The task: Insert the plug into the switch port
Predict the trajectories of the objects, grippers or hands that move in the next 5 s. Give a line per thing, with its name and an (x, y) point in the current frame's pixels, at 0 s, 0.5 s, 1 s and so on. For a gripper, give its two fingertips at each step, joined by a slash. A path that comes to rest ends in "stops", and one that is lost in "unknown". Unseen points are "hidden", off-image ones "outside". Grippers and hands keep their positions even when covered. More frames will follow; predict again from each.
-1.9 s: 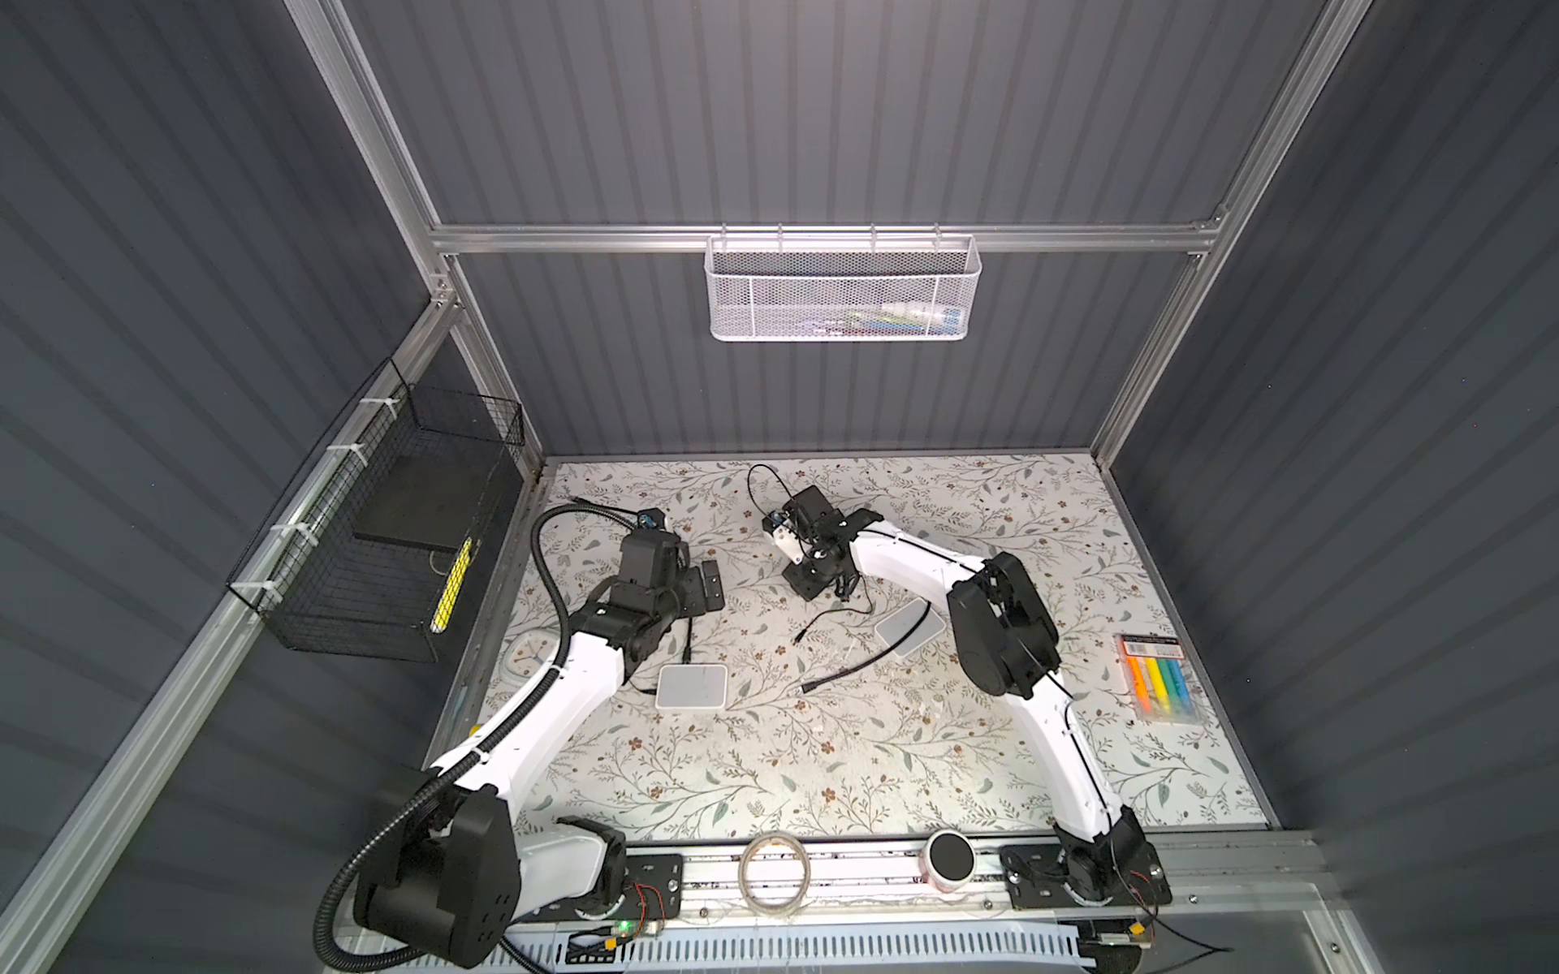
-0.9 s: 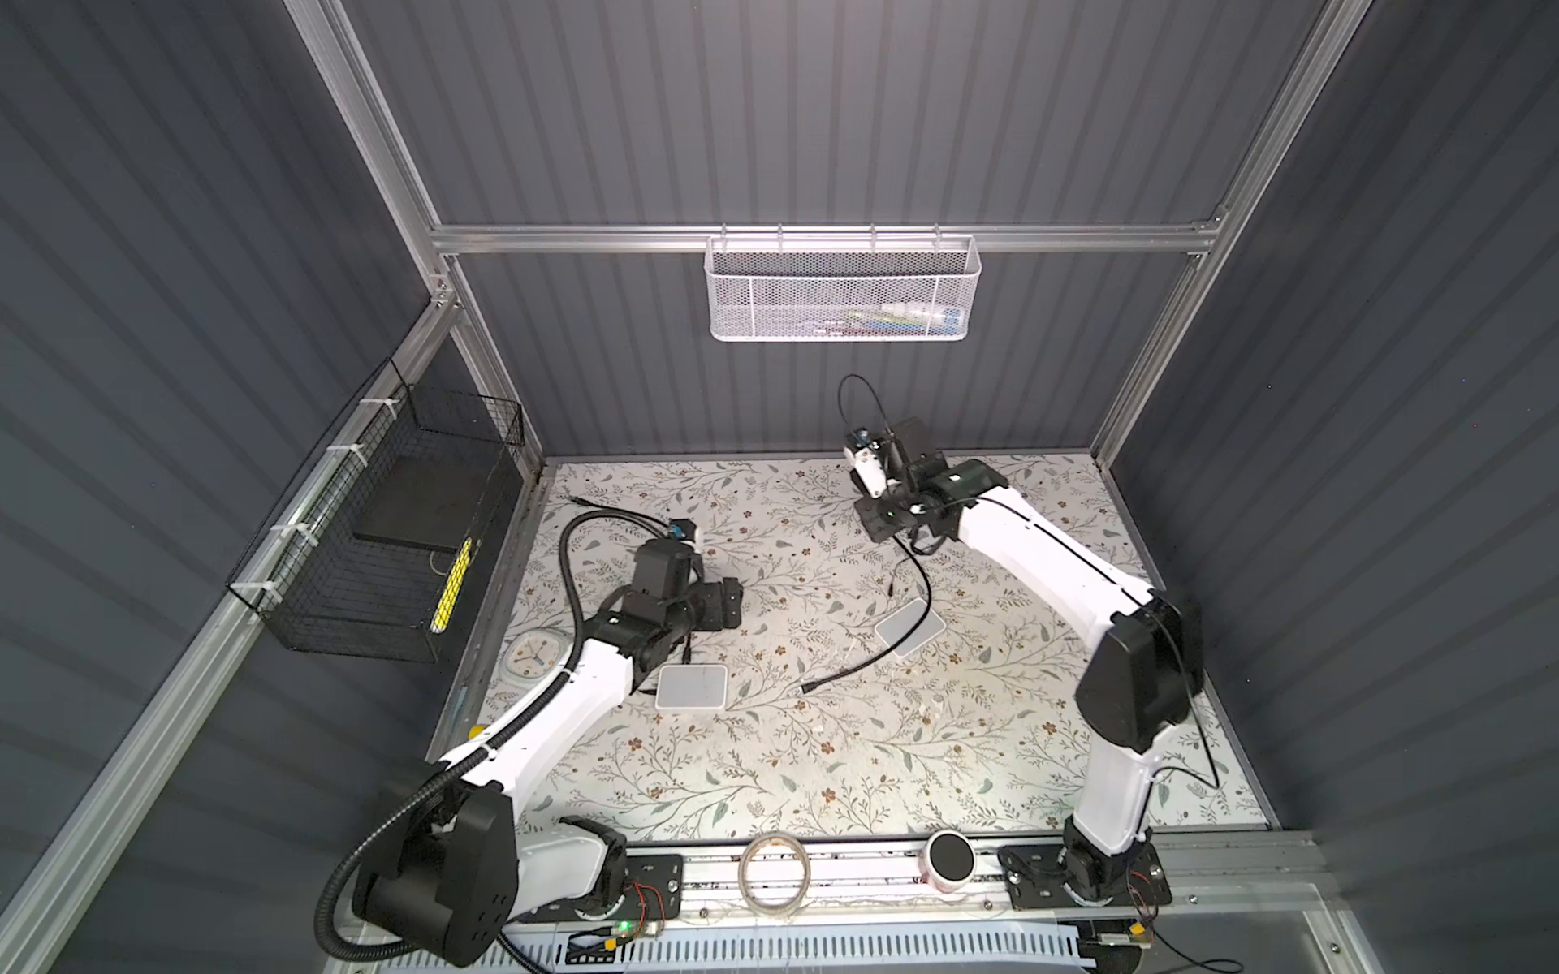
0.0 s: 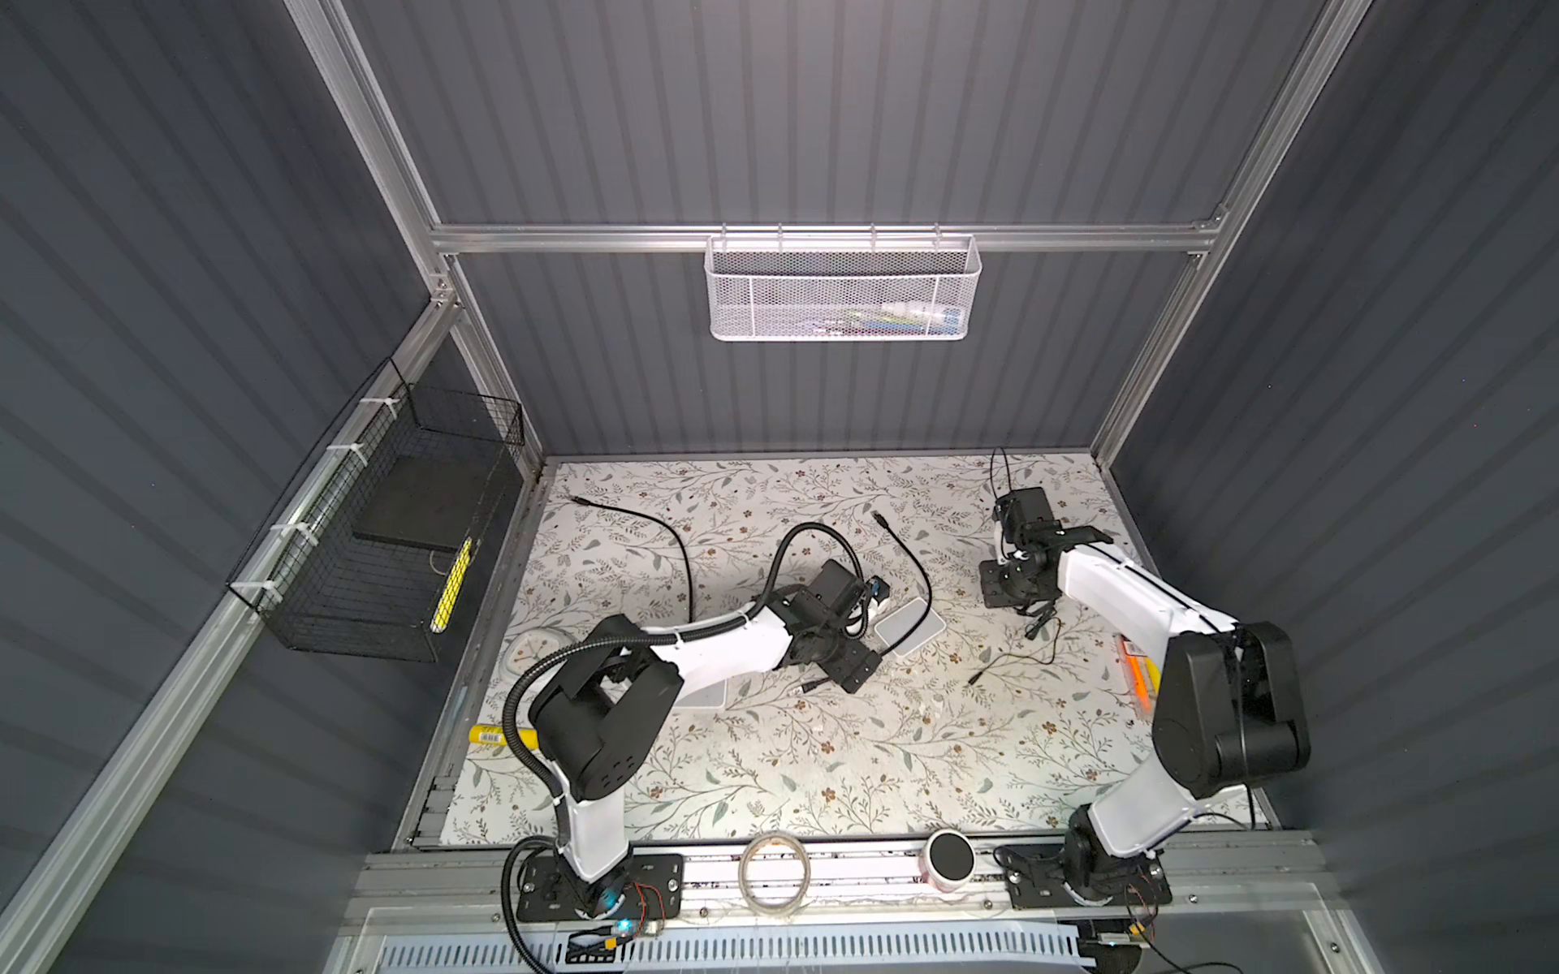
black ethernet cable: (911, 621) (911, 621) (907, 611) (902, 605) (901, 604) (899, 598) (895, 588) (893, 579) stops
robot's left gripper: (833, 634)/(870, 669) (834, 644)/(862, 673) (841, 646)/(853, 659) (822, 585)/(835, 595) (835, 595)/(858, 625) (840, 619)/(852, 643) (826, 584)/(843, 609) (817, 583)/(844, 607) (834, 632)/(856, 651) (835, 618)/(857, 634) (834, 593)/(856, 606)
robot's right gripper: (1002, 594)/(1003, 593) (992, 605)/(1015, 605) (986, 612)/(1011, 612) (963, 620)/(988, 620) (955, 621)/(981, 620) (944, 619)/(969, 618) (936, 616)/(960, 615) (945, 613)/(971, 613) (937, 620)/(963, 618) (926, 633)/(953, 630) (909, 659)/(936, 656)

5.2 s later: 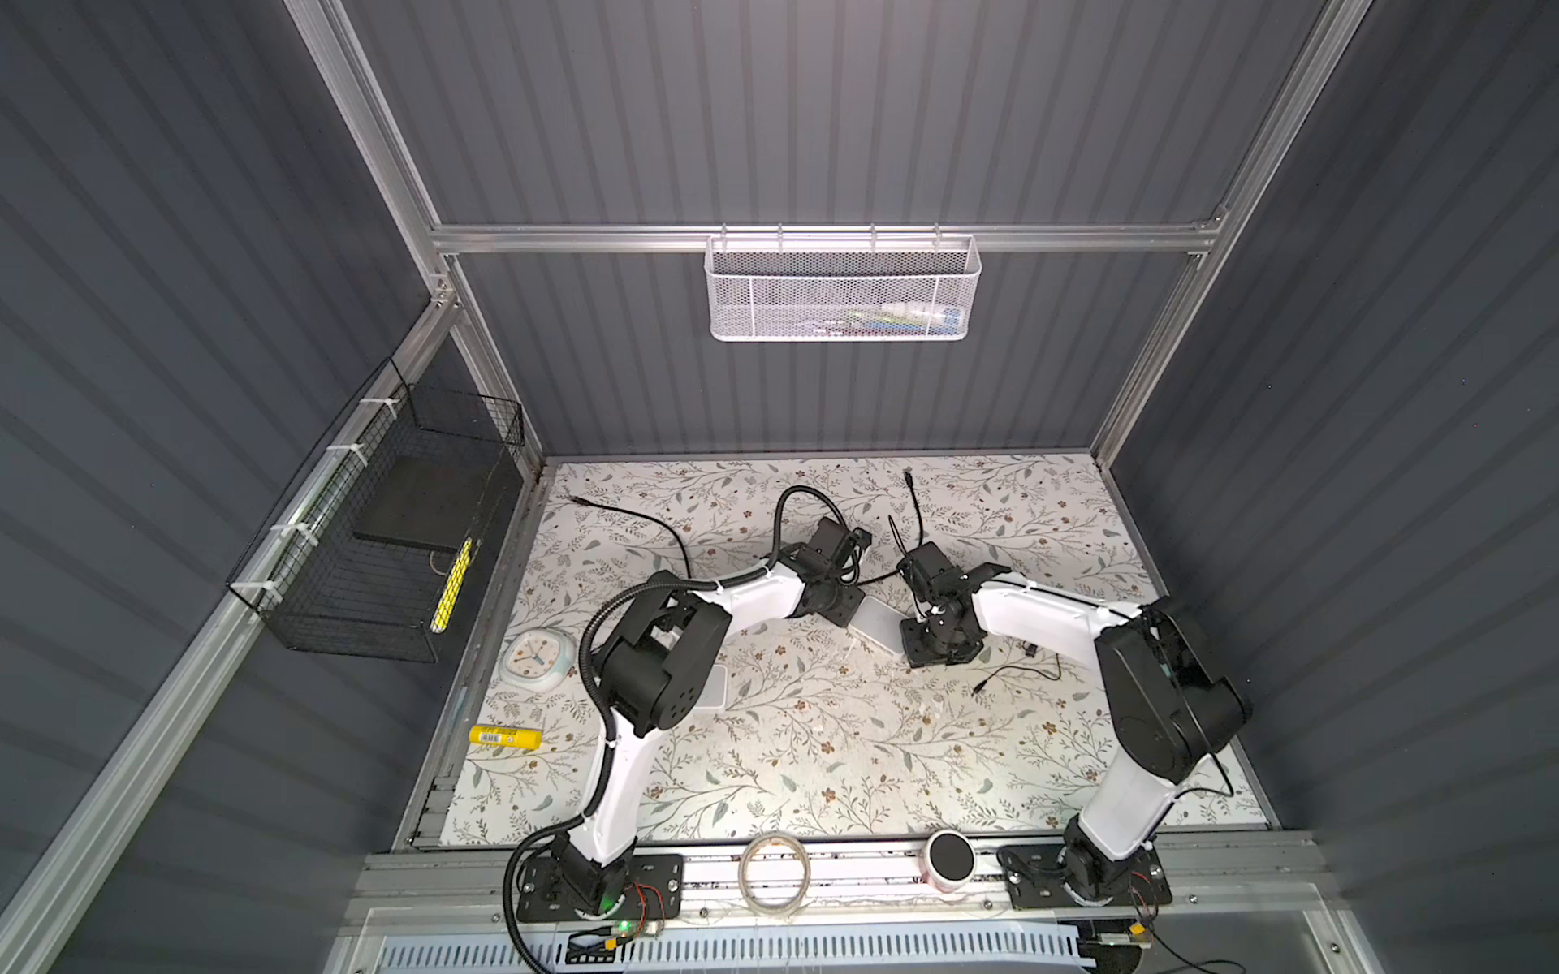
black power adapter with thin cord and plug: (1028, 633) (1028, 633) (1028, 633) (1028, 633) (1028, 633) (1027, 633) (1022, 631) (1018, 631) (1016, 635) (1005, 633) (977, 620)
robot's left gripper: (833, 593)/(855, 607) (822, 558)/(849, 575) (814, 588)/(840, 605) (814, 585)/(840, 601) (815, 585)/(840, 601) (815, 586)/(840, 601) (815, 590)/(840, 606) (817, 591)/(840, 607) (818, 592)/(841, 607) (821, 596)/(843, 610) (861, 610)/(884, 626)
robot's right gripper: (910, 659)/(936, 655) (972, 654)/(996, 638) (998, 679)/(1019, 660) (982, 696)/(1001, 674) (980, 696)/(996, 673) (979, 695)/(992, 671) (972, 691)/(978, 677) (957, 677)/(964, 662) (953, 670)/(957, 663) (936, 640)/(938, 638) (916, 575)/(919, 574)

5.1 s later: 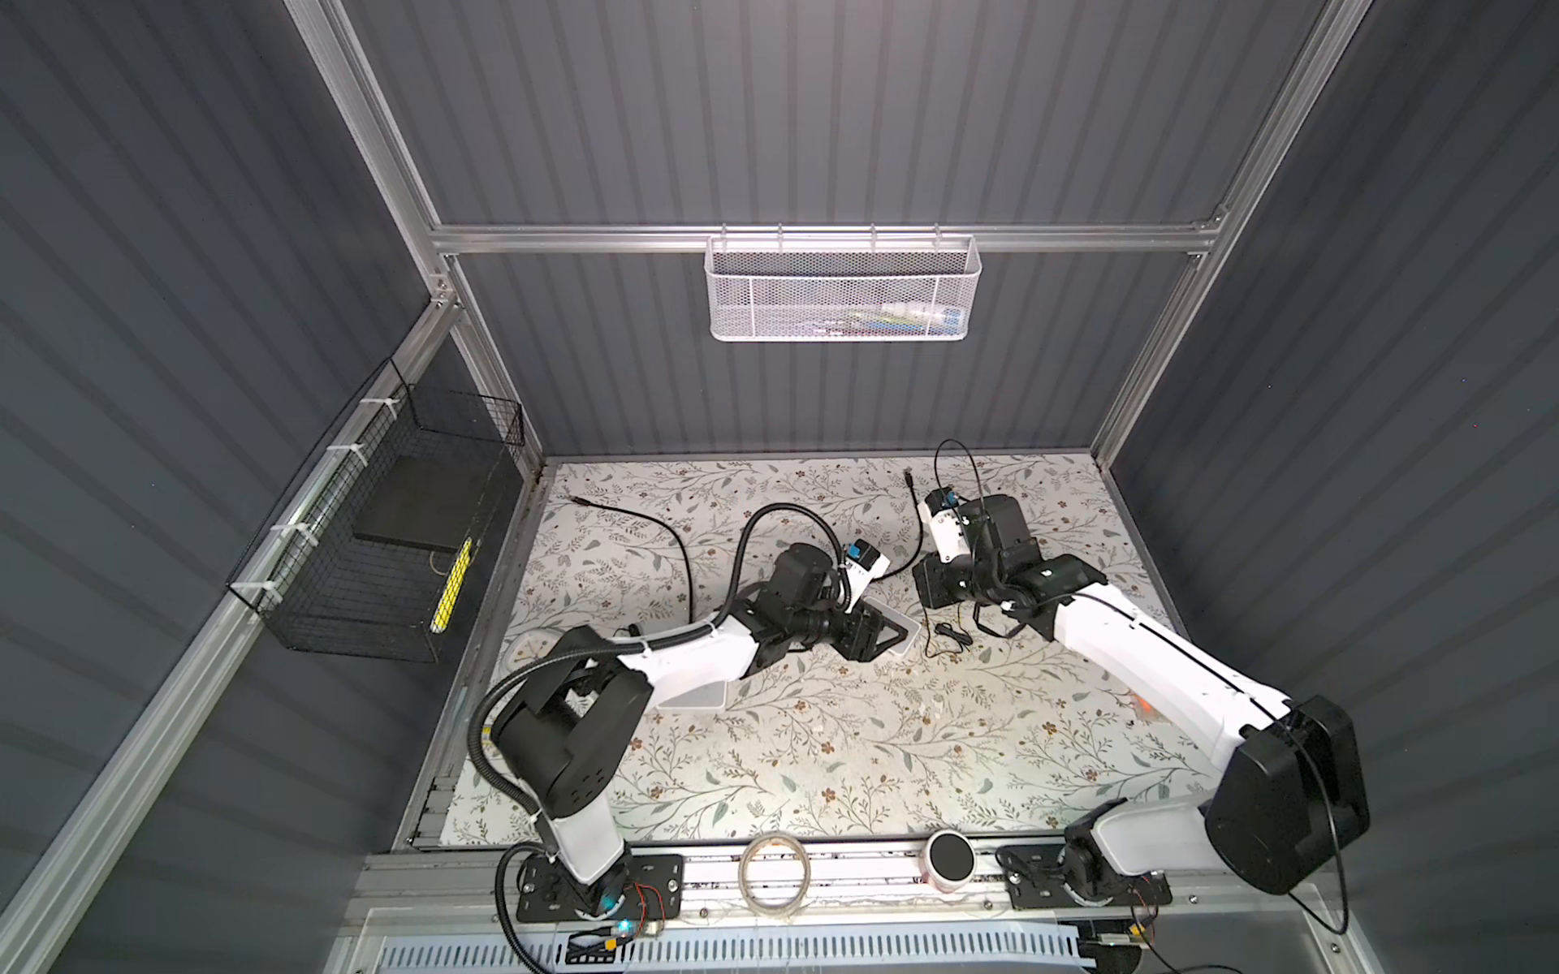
robot's left gripper: (880, 615)/(903, 632) (908, 606)/(928, 618) (869, 582)/(887, 590) (817, 567)/(836, 572) (784, 560)/(804, 564) (782, 564)/(801, 567) (815, 565)/(833, 566) (854, 582)/(869, 582) (863, 576)/(871, 577) stops
robot's right gripper: (915, 573)/(918, 572) (914, 577)/(915, 577) (942, 579)/(953, 578) (913, 594)/(929, 592) (909, 603)/(922, 602) (912, 604)/(914, 604) (927, 613)/(929, 612) (918, 625)/(919, 625) (909, 625)/(910, 624) stops

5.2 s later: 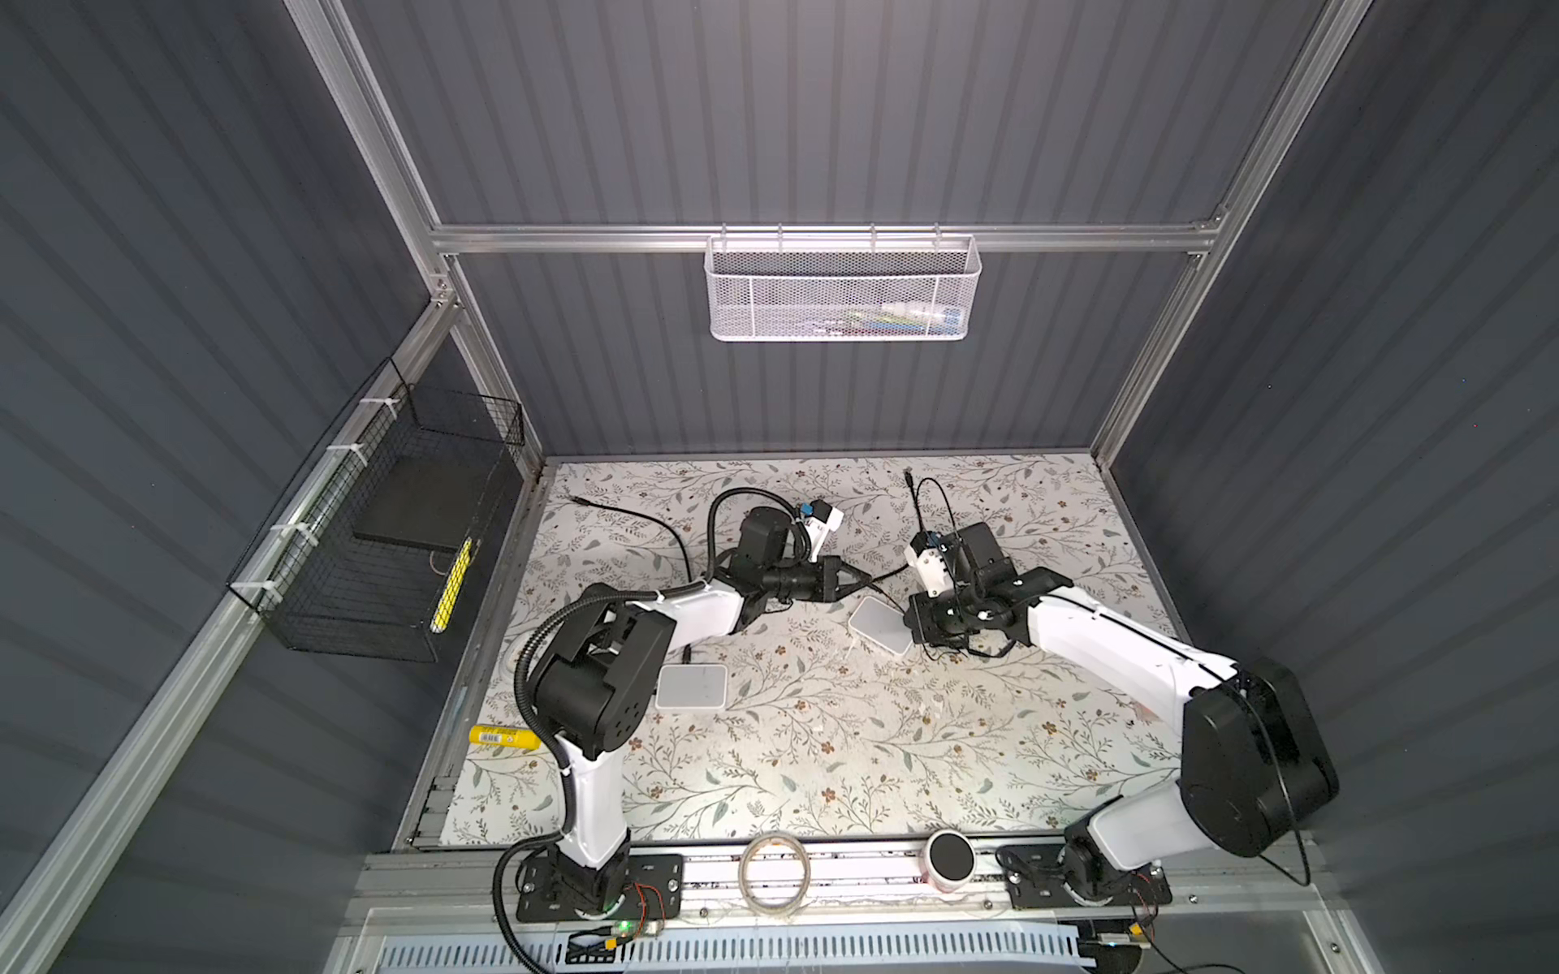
black power adapter with thin cord and plug: (965, 623) (965, 625) (965, 627) (965, 629) (965, 630) (969, 634) (987, 648) stops
robot's left gripper: (869, 580)/(869, 580) (871, 584)/(871, 584) (874, 590)/(874, 590) (876, 593)/(876, 593) (876, 594)/(876, 594) (868, 588)/(875, 589) (835, 573)/(845, 574) (837, 599)/(847, 599) (851, 602)/(859, 602) (850, 615)/(858, 615) (852, 616)/(860, 617)
robot's right gripper: (905, 622)/(907, 622) (912, 616)/(926, 612) (889, 608)/(902, 599) (877, 615)/(886, 607) (876, 615)/(882, 610) (891, 615)/(894, 613) (928, 669)/(931, 668) (928, 662)/(931, 661) stops

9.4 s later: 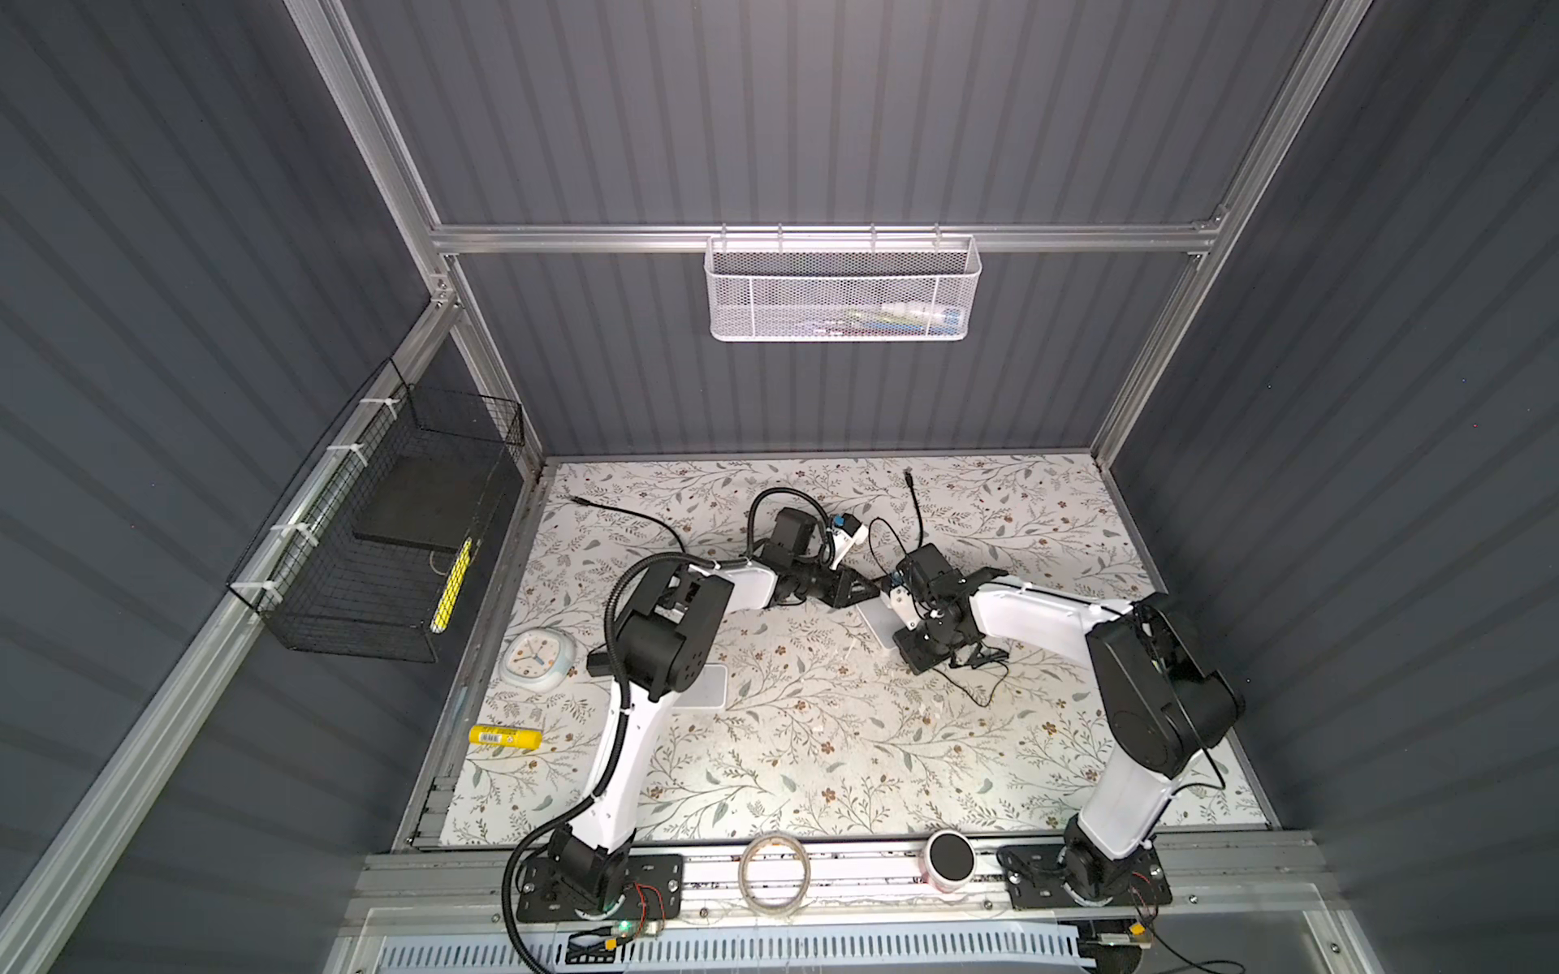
robot's left gripper: (879, 596)/(881, 597) (877, 596)/(879, 597) (875, 597)/(878, 598) (875, 597)/(877, 597) (866, 598)/(869, 599) (853, 605)/(858, 605) (851, 609)/(860, 610) (854, 588)/(870, 590) (861, 599)/(876, 601) (854, 606)/(869, 608) (828, 575)/(851, 577)
robot's right gripper: (909, 658)/(912, 656) (909, 656)/(912, 655) (909, 656)/(912, 655) (908, 656)/(911, 655) (909, 645)/(921, 638) (904, 616)/(920, 613) (897, 630)/(911, 634) (891, 640)/(905, 647) (899, 626)/(913, 635) (899, 604)/(914, 609) (892, 585)/(909, 582)

